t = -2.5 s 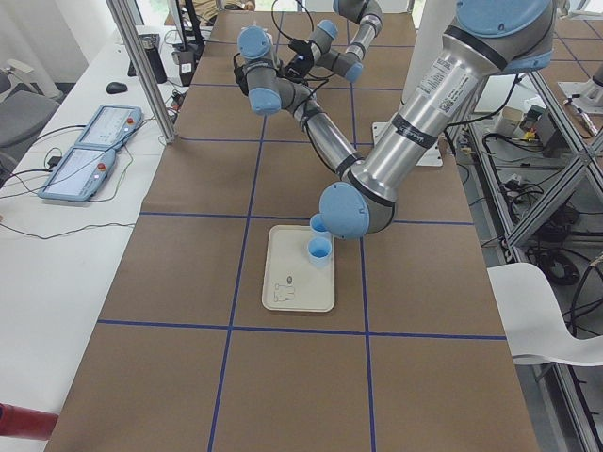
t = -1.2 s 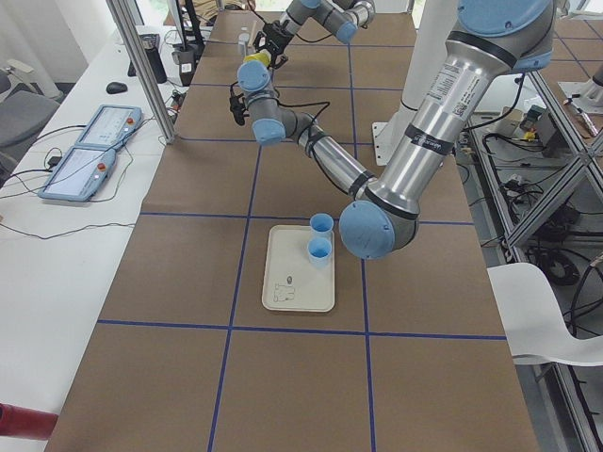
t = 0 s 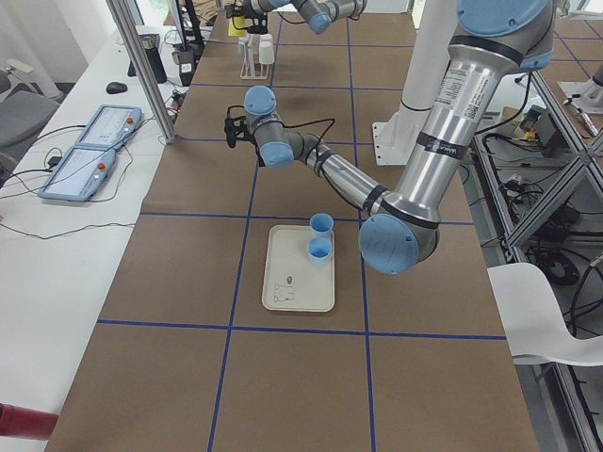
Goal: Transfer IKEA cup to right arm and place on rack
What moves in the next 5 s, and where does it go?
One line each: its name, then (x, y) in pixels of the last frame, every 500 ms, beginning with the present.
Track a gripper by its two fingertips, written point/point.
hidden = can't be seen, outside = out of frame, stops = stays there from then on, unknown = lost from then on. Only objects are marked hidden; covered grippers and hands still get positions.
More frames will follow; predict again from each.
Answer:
yellow cup: (236, 25) (236, 29) (235, 32) (237, 35) (239, 39) (241, 44) (241, 48) stops
robot's left gripper: (261, 163)/(258, 139) (260, 164)/(257, 141) (259, 164)/(257, 140) (259, 164)/(256, 140) (259, 164)/(256, 140) (259, 164)/(256, 140) (261, 164)/(258, 141) (261, 165)/(259, 142) (262, 165)/(259, 142) (260, 174)/(258, 150) (264, 206)/(266, 182)
robot's right gripper: (242, 19)/(230, 18) (238, 17)/(226, 18) (237, 21)/(226, 22) (241, 21)/(230, 23) (243, 25)/(232, 27) (243, 29)/(233, 31) (244, 31)/(234, 34) (247, 35)/(234, 39) (246, 35)/(231, 39) (244, 41)/(228, 39) (250, 55)/(234, 44)

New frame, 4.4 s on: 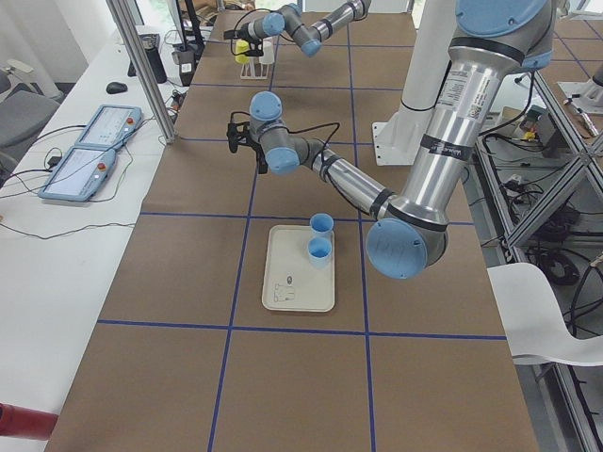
light blue cup: (319, 251) (319, 251) (319, 251) (319, 251) (319, 251) (319, 251) (319, 250) (315, 246) (286, 219) (264, 178) (253, 122)
robot's left gripper: (260, 170)/(259, 147) (261, 201)/(263, 176) (284, 235)/(286, 209) (303, 264)/(305, 238) (311, 267)/(314, 243) (315, 268)/(317, 249) (316, 261)/(316, 257) (314, 255)/(314, 254) (291, 238)/(291, 237) (265, 183)/(265, 182) (257, 123)/(257, 123)
robot's right gripper: (243, 39)/(228, 39) (249, 52)/(232, 43) (257, 65)/(244, 49) (267, 73)/(256, 60) (269, 74)/(258, 62) (269, 74)/(258, 62) (269, 75)/(258, 62) (269, 75)/(258, 62) (267, 79)/(255, 67) (261, 85)/(247, 74) (265, 95)/(249, 83)

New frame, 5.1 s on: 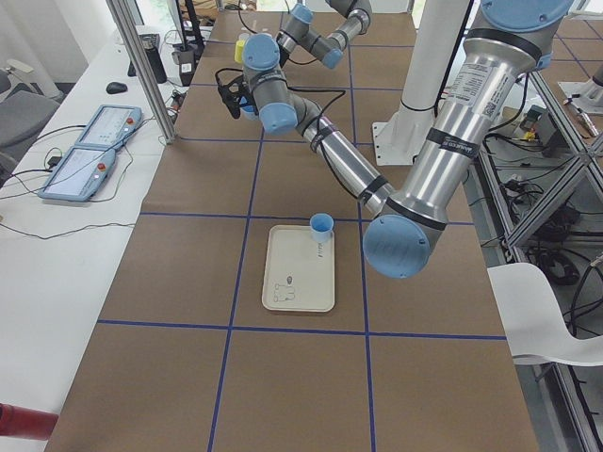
light blue cup: (251, 110) hidden hidden hidden hidden hidden hidden hidden (266, 63) (263, 45) (264, 31)
robot's left gripper: (257, 114)/(257, 114) (265, 95)/(264, 94) (271, 92)/(271, 92) (277, 93)/(276, 92) (282, 93)/(281, 93) (283, 92)/(282, 92) (285, 93)/(279, 83) (282, 103)/(272, 79) (270, 132)/(263, 107) (255, 159)/(250, 134) (254, 167)/(250, 143)
robot's right gripper: (266, 97)/(250, 86) (279, 101)/(260, 90) (289, 101)/(269, 90) (292, 99)/(271, 88) (292, 98)/(271, 86) (287, 98)/(272, 89) (286, 98)/(271, 89) (279, 97)/(265, 87) (270, 79)/(257, 68) (269, 55)/(256, 44) (271, 25)/(259, 19)

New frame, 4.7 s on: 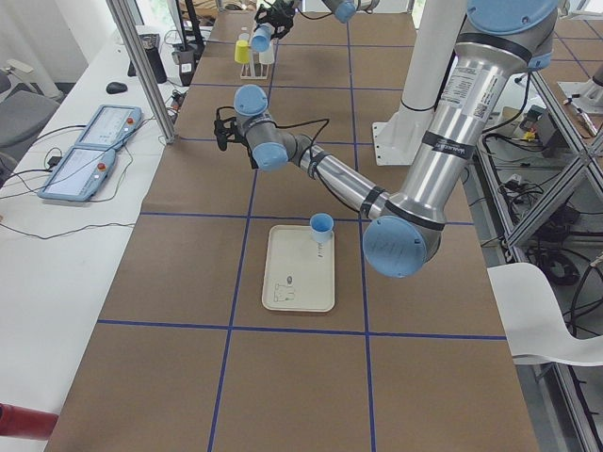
light blue cup: (261, 39) (265, 27) (270, 15) (272, 8) (265, 12) (263, 17) (263, 22) (263, 26) (264, 30) stops
robot's right gripper: (269, 43)/(257, 34) (273, 16)/(261, 11) (278, 1)/(268, 2) (279, 1)/(269, 4) (271, 7)/(262, 10) (268, 12)/(258, 14) (268, 15)/(259, 18) (269, 17)/(260, 21) (270, 18)/(260, 22) (270, 17)/(257, 22) (267, 25)/(253, 24)

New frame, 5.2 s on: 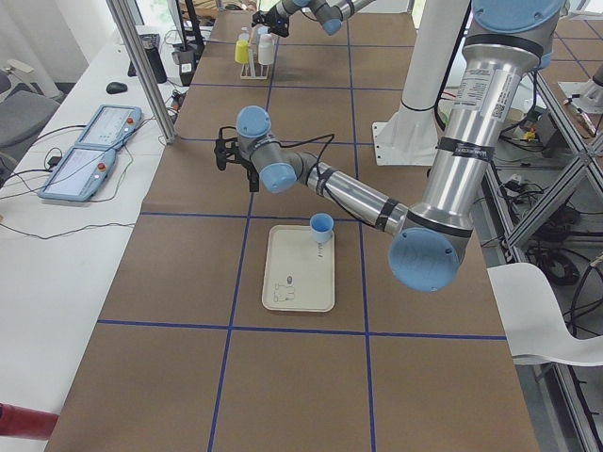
light blue cup: (321, 228) (321, 228) (321, 228) (321, 228) (320, 227) (318, 226) (306, 212) (293, 198) hidden hidden hidden
robot's left gripper: (253, 188)/(252, 162) (266, 218)/(267, 193) (293, 238)/(294, 213) (311, 248)/(313, 224) (315, 246)/(317, 227) (317, 232)/(317, 231) (317, 224)/(317, 224) (300, 211)/(300, 210) (279, 166)/(279, 166) (269, 116)/(268, 116) (270, 100)/(270, 100)
robot's right gripper: (269, 33)/(255, 28) (279, 49)/(264, 37) (287, 61)/(274, 50) (291, 66)/(279, 57) (293, 69)/(280, 60) (293, 71)/(280, 62) (291, 72)/(278, 63) (284, 79)/(270, 71) (277, 85)/(261, 76) (278, 95)/(261, 87) (283, 102)/(264, 92)

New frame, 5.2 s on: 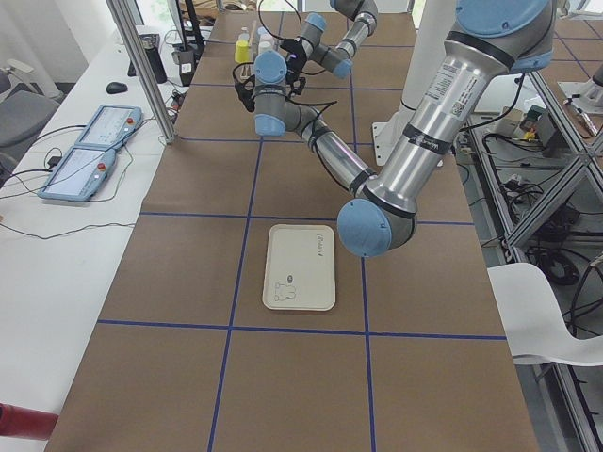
light blue cup: hidden hidden hidden hidden hidden hidden (260, 58) (254, 36) (248, 14) (244, 3) (242, 5)
robot's left gripper: (272, 96)/(272, 96) (277, 94)/(276, 94) (279, 93)/(279, 92) (280, 89)/(280, 89) (282, 95)/(274, 78) (273, 119)/(264, 94) (263, 150)/(257, 126) (252, 172)/(248, 146) (244, 190)/(244, 164) (245, 193)/(244, 167) (247, 196)/(246, 169)
robot's right gripper: (287, 102)/(267, 92) (289, 100)/(269, 90) (288, 98)/(268, 87) (285, 97)/(267, 86) (281, 99)/(267, 89) (273, 96)/(260, 85) (265, 69)/(253, 57) (255, 34)/(243, 25) (251, 3)/(239, 0) outside (244, 2)/(235, 5)

